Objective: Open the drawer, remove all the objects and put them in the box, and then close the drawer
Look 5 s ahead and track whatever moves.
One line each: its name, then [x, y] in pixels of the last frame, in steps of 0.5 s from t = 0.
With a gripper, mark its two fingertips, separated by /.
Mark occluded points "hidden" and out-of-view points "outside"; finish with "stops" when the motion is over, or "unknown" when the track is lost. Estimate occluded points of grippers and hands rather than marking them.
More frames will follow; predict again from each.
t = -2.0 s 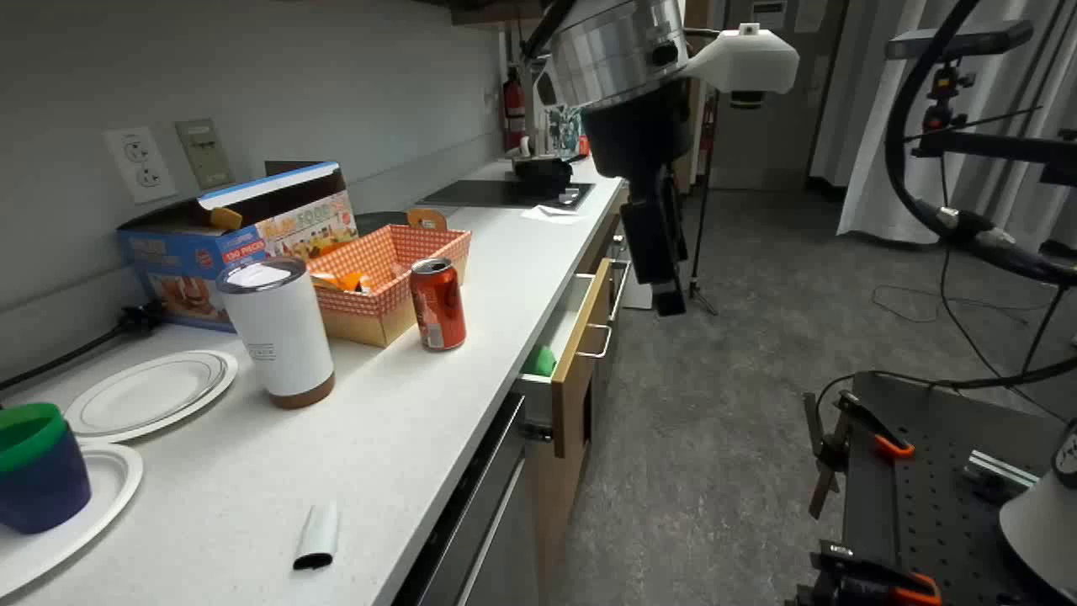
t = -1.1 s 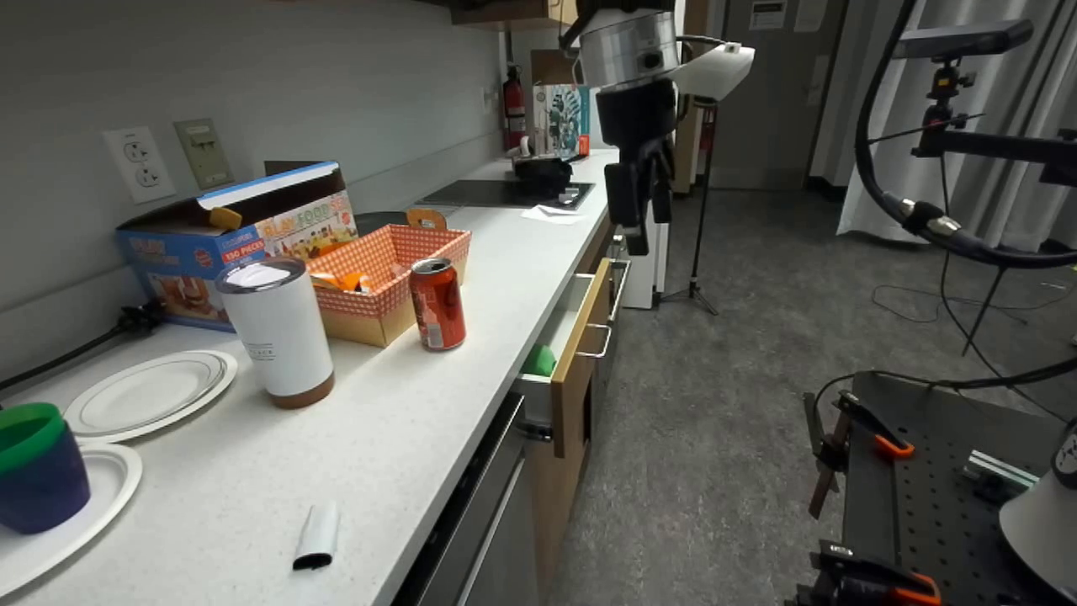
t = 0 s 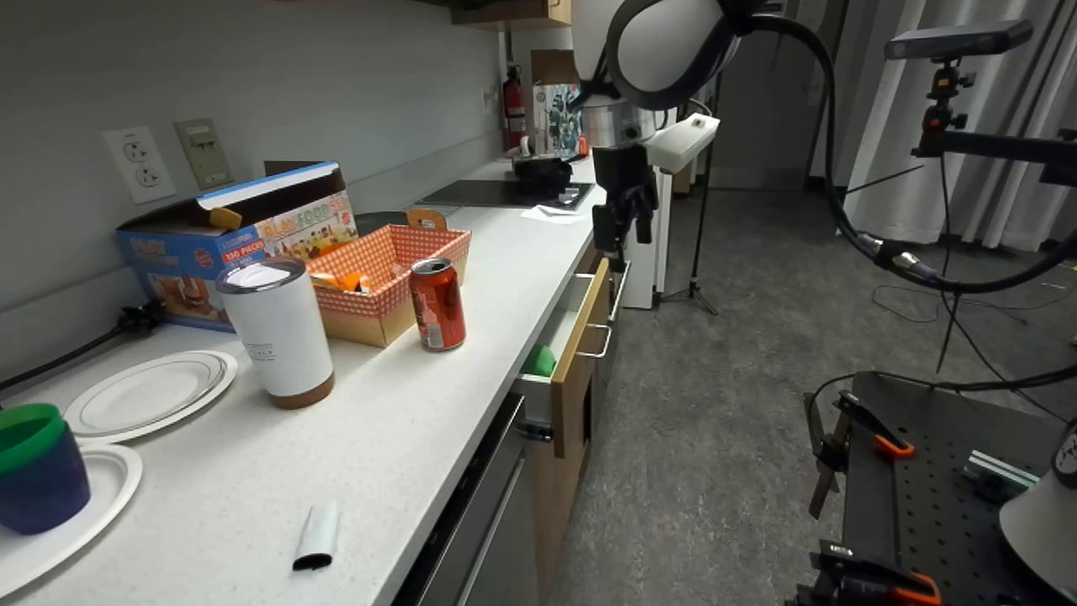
white drawer with wooden front: [565, 355] [565, 355] [565, 355] [567, 356] [571, 359] [586, 364] stops
green plush avocado: [537, 362] [537, 362] [537, 362] [542, 363] [554, 365] [586, 370] [602, 372] stops
yellow plush banana: hidden hidden hidden hidden [530, 348] [548, 348] [560, 348] stops
gripper: [643, 241]/[618, 268] [622, 258]/[605, 285] [589, 272]/[572, 296] [580, 297]/[561, 319] [587, 309]/[568, 330] [625, 321]/[607, 342] [633, 312]/[616, 335] [608, 292]/[593, 316] [600, 322]/[591, 348] [604, 351]/[596, 379] [599, 363]/[594, 379]

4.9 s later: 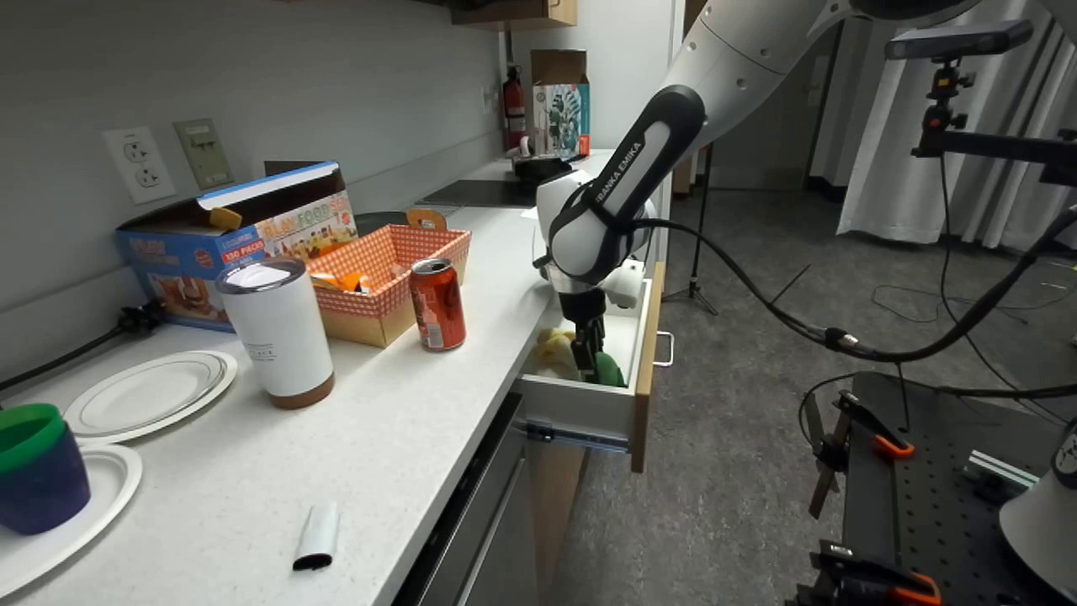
green plush avocado: [602, 372] [610, 352] [596, 267] [537, 190] [462, 153] [422, 204] [410, 242] [393, 271] stops
gripper: [599, 363]/[593, 380] [607, 352]/[605, 358] [600, 271]/[597, 276] [539, 169]/[535, 175] [455, 140]/[450, 146] [418, 205]/[412, 210] [406, 211]/[391, 227] [425, 192]/[401, 217] [479, 202]/[458, 227] [547, 247]/[527, 271] [576, 281]/[556, 304]

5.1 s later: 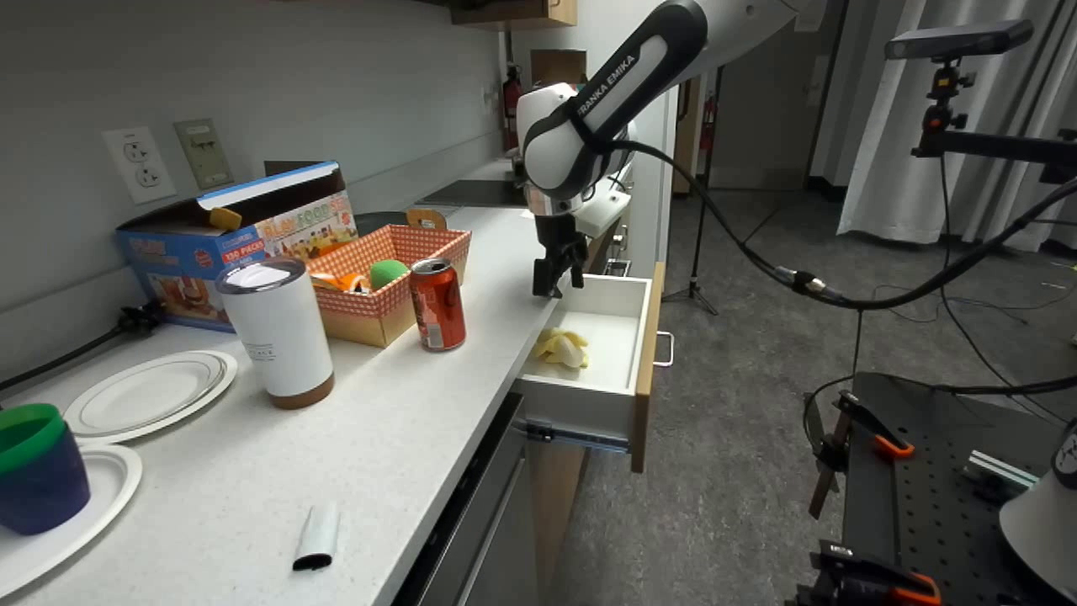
yellow plush banana: [560, 348] [560, 348] [560, 348] [562, 350] [569, 347] [585, 323] [576, 246] [510, 162] [427, 148] [408, 201] [389, 254]
gripper: [577, 285]/[557, 308] [589, 314]/[569, 338] [585, 325]/[564, 349] [586, 344]/[570, 361] [581, 356]/[577, 360] [606, 338]/[604, 340] [600, 256]/[597, 259] [531, 168]/[528, 170] [443, 167]/[440, 170] [398, 217]/[392, 222] [402, 205]/[379, 223]

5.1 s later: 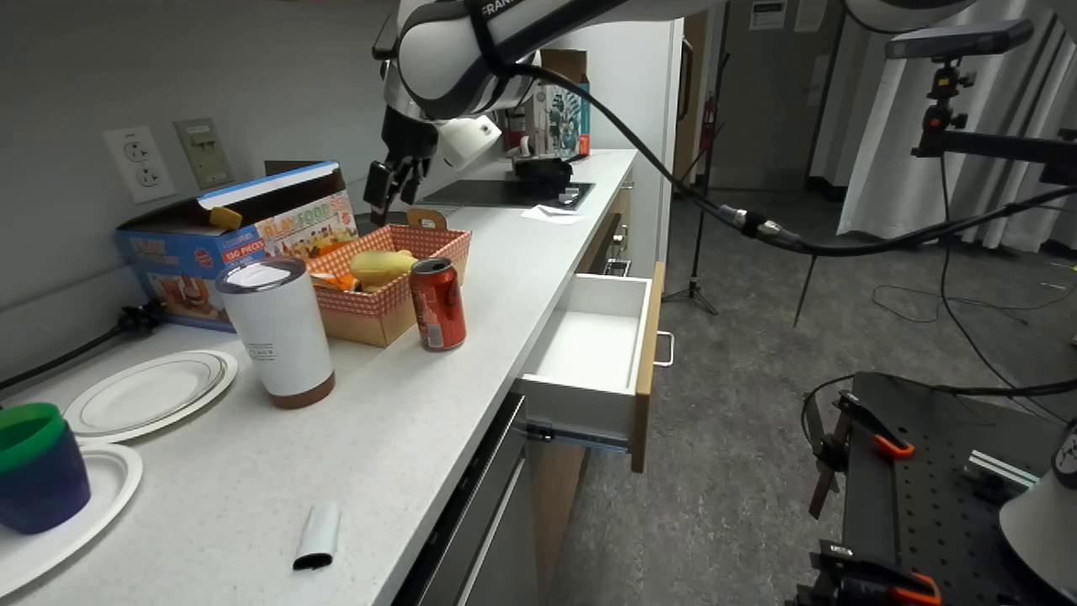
white drawer with wooden front: [594, 365] [594, 365] [594, 365] [595, 365] [598, 365] [616, 367] [643, 370] [666, 373] [682, 375] stops
red toy fries carton: hidden hidden hidden hidden hidden hidden hidden [550, 377] [571, 379] stops
gripper: [406, 200]/[379, 221] [460, 215]/[434, 236] [542, 233]/[517, 254] [603, 297]/[581, 320] [643, 316]/[621, 339] [655, 326]/[633, 349] [711, 343]/[688, 367] [753, 359]/[729, 385] [786, 361]/[759, 391] [736, 311]/[704, 338] [639, 264]/[603, 281]

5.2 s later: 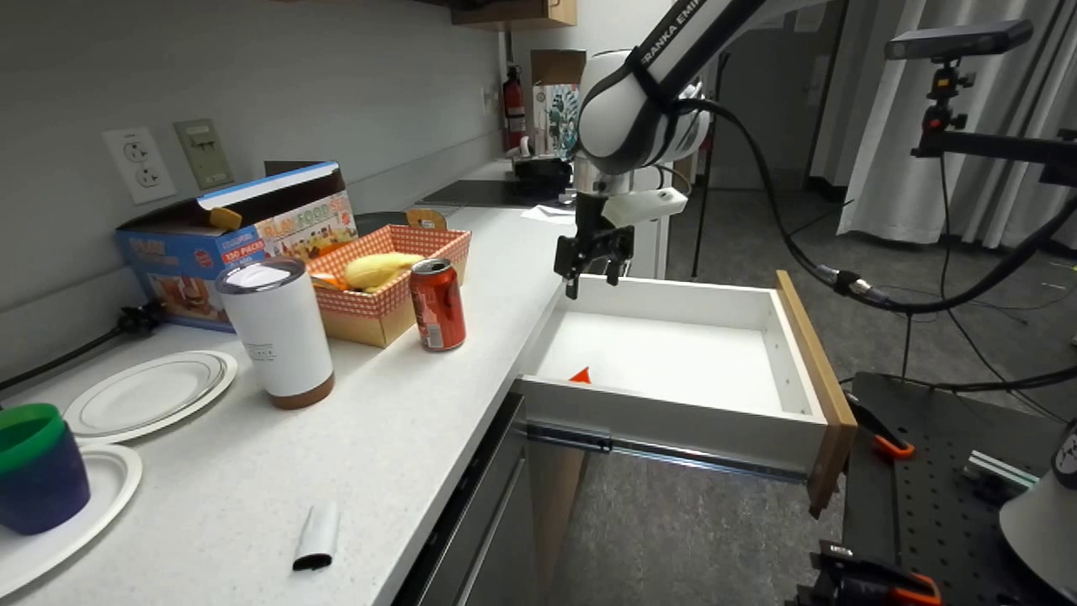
red toy fries carton: [579, 380] [579, 380] [579, 380] [579, 380] [579, 380] [575, 381] [571, 381] [598, 377] [635, 347] [629, 253] [566, 198]
gripper: [611, 282]/[574, 295] [586, 322]/[549, 331] [595, 333]/[561, 343] [600, 362]/[568, 374] [597, 377]/[567, 391] [582, 387]/[557, 399] [569, 388]/[561, 392] [583, 376]/[582, 377] [636, 354]/[636, 354] [627, 248]/[626, 249] [563, 182]/[562, 183]

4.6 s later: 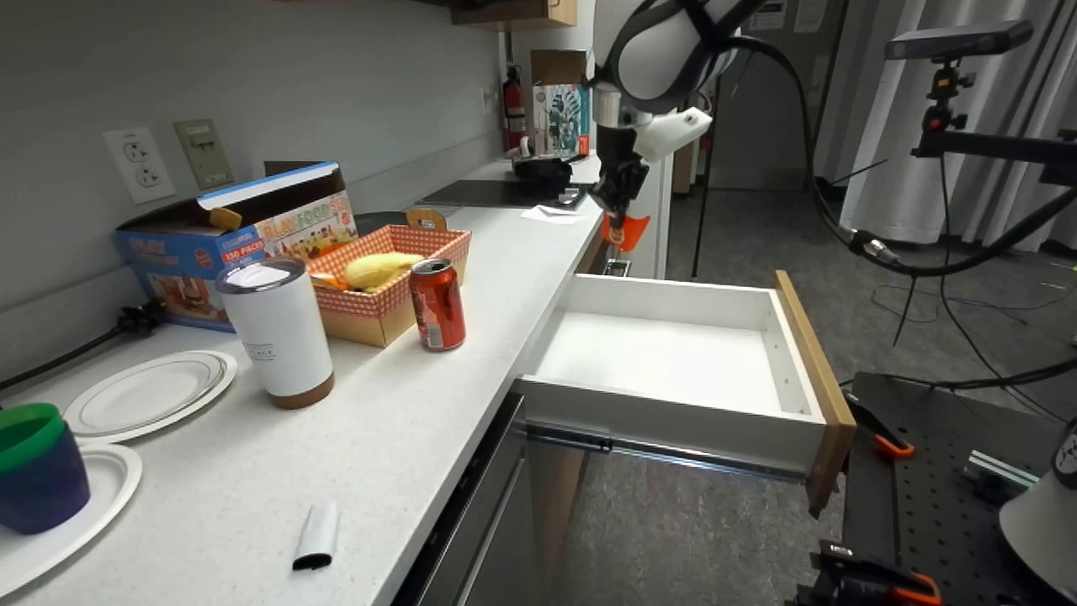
red toy fries carton: [624, 231] [552, 190] [474, 180] [417, 209] [423, 246] stops
gripper: [618, 226]/[617, 227] [546, 180]/[546, 181] [468, 164]/[467, 165] [411, 200]/[411, 200] [407, 221]/[391, 228] [434, 206]/[402, 220] [491, 195]/[463, 210] [585, 245]/[562, 265] [685, 275]/[661, 297] [755, 272]/[730, 299] [758, 272]/[733, 299]

